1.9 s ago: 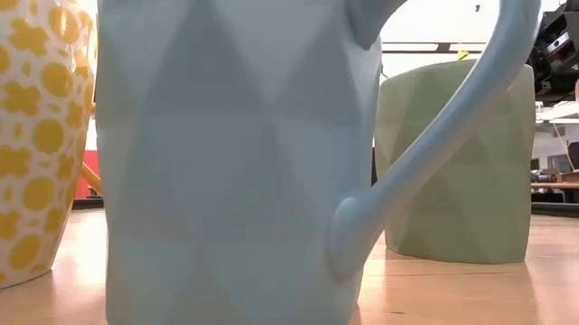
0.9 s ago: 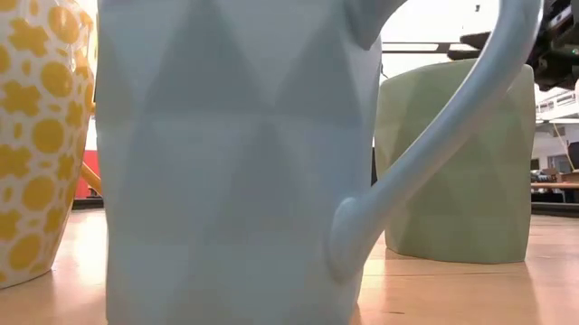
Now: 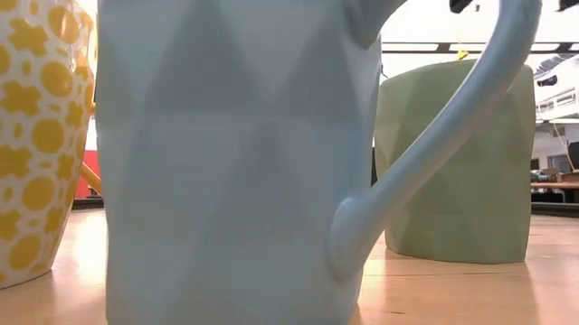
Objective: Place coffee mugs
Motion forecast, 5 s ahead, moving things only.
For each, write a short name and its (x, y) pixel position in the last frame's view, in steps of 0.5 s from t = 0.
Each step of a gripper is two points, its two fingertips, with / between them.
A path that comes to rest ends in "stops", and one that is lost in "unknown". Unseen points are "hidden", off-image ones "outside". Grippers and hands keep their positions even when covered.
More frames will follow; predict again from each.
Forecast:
right gripper: (454, 12)/(461, 7) outside (479, 38)/(511, 32) (512, 52)/(542, 51) (542, 79)/(572, 77) (559, 101)/(577, 95) (571, 118)/(577, 109) (577, 129)/(577, 118) (577, 132)/(577, 120) (577, 135)/(577, 122) outside

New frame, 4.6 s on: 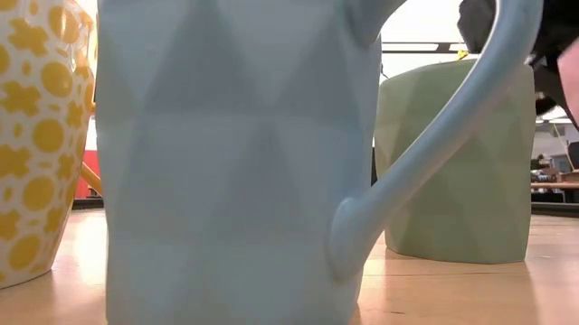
pink mug: (577, 86) hidden hidden hidden (364, 152) (364, 151) (364, 156) (366, 168) (368, 178) (370, 185) (370, 186)
right gripper: (577, 128)/(577, 108) outside outside outside (353, 136)/(364, 136) (353, 136)/(364, 136) (352, 141)/(362, 141) (351, 155)/(362, 155) (351, 165)/(362, 165) (351, 172)/(362, 172) (349, 173)/(363, 173)

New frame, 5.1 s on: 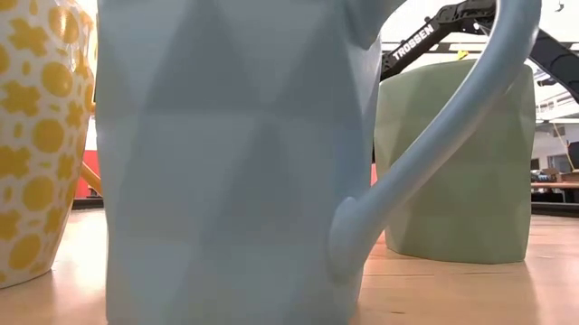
right gripper: (349, 173)/(364, 173) (346, 175)/(366, 175) (346, 175)/(366, 175) (346, 171)/(367, 171) (347, 156)/(367, 156) (344, 122)/(366, 122) outside (362, 62)/(387, 50) (404, 73)/(436, 50) (422, 65)/(445, 33) (419, 66)/(442, 34)

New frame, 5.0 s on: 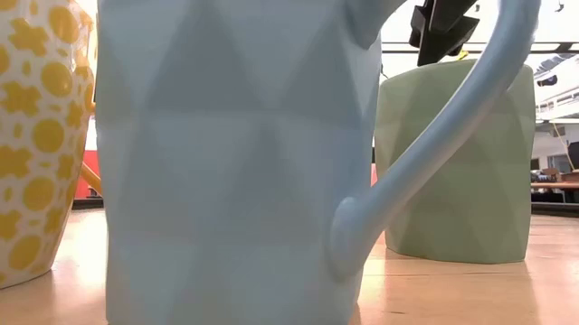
green faceted mug: (455, 161) (455, 161) (457, 161) (478, 161) (449, 122) (407, 71) (383, 96) (388, 145) (400, 168) (408, 181) (408, 181)
right gripper: (419, 66)/(441, 34) (424, 95)/(463, 84) (441, 110)/(477, 105) (455, 113)/(476, 110) (429, 75)/(446, 73) (394, 28)/(411, 26) (375, 68)/(389, 67) (377, 130)/(390, 129) (389, 157)/(401, 156) (398, 172)/(409, 171) (398, 172)/(409, 171)

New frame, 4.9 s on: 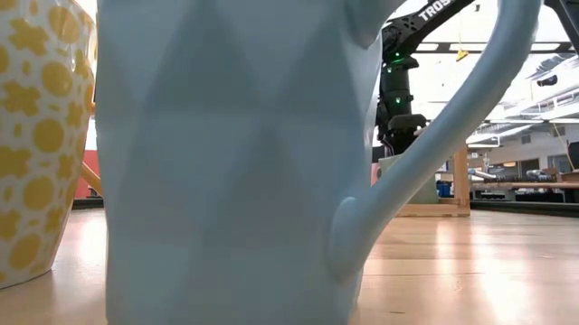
right gripper: (398, 172)/(409, 171) (397, 172)/(409, 172) (394, 173)/(410, 174) (393, 173)/(411, 175) (394, 169)/(411, 172) (389, 137)/(395, 139) (362, 116)/(371, 112) stops

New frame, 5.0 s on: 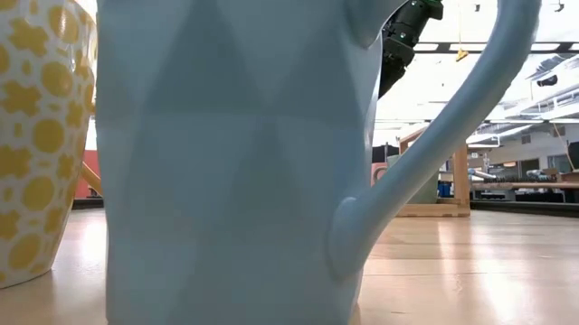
right gripper: (360, 112)/(369, 108) (360, 112)/(369, 108) (358, 111)/(367, 107) (348, 109)/(358, 105) (332, 106)/(344, 103) (324, 103)/(337, 100) (321, 101)/(334, 97) (322, 89)/(334, 86) (324, 85)/(337, 81) stops

